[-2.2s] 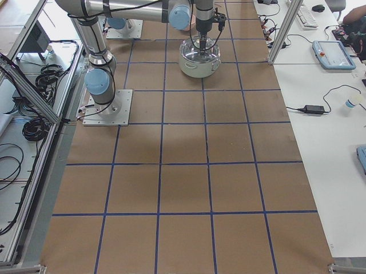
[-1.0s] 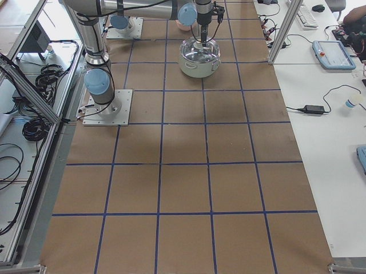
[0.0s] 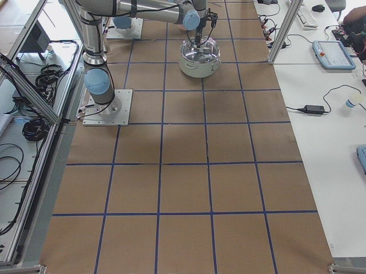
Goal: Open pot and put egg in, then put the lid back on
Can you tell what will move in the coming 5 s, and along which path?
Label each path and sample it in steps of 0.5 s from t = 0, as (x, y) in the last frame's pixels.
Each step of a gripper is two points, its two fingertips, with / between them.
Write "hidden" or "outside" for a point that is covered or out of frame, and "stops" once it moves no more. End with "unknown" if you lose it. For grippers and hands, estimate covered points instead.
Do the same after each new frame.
glass pot lid: (200, 49) (200, 49) (200, 49) (200, 49) (200, 48) (203, 51) (206, 55) (208, 60) stops
robot's left gripper: (190, 4)/(185, 10) (188, 10)/(182, 16) (188, 13)/(181, 19) (188, 15)/(181, 20) (189, 16)/(182, 22) (188, 19)/(181, 24) (187, 20)/(181, 25) stops
robot's right gripper: (200, 38)/(198, 48) (201, 39)/(199, 48) (201, 38)/(200, 47) (200, 40)/(199, 46) (201, 39)/(200, 45) (205, 43)/(204, 49) (207, 47)/(207, 53) (208, 50)/(208, 57) stops

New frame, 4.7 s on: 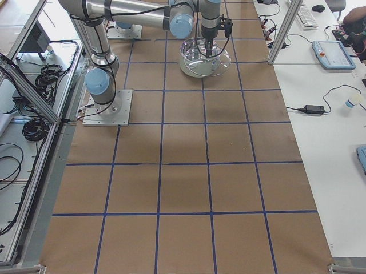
robot's left gripper: (186, 23)/(182, 25) (187, 20)/(184, 23) (193, 10)/(190, 13) (200, 4)/(197, 8) (205, 12)/(203, 16) (206, 29)/(205, 33) (207, 40)/(207, 44) (209, 46)/(209, 50) (209, 49)/(208, 53) stops

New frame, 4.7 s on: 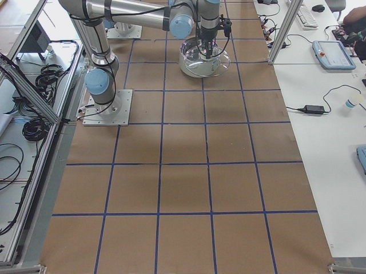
glass pot lid: (208, 61) (207, 60) (205, 59) (203, 55) (202, 49) (201, 43) (201, 45) (201, 46) stops
robot's left gripper: (208, 51)/(207, 55) (209, 45)/(209, 52) (208, 34)/(207, 41) (201, 17)/(201, 24) (195, 1)/(195, 8) outside stops
robot's right gripper: (207, 51)/(208, 58) (207, 51)/(208, 58) (205, 49)/(205, 56) (201, 45)/(202, 51) (202, 38)/(202, 45) (202, 36)/(201, 42) (201, 37)/(200, 43) stops

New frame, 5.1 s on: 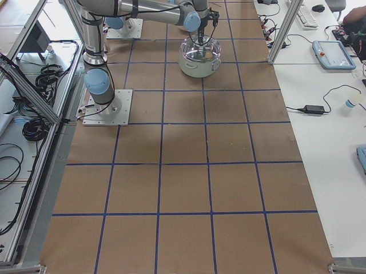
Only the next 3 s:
robot's right gripper: (202, 39)/(201, 45) (202, 39)/(201, 46) (202, 39)/(201, 46) (204, 39)/(203, 46) (213, 35)/(212, 43) (213, 38)/(212, 48) (205, 38)/(203, 50)

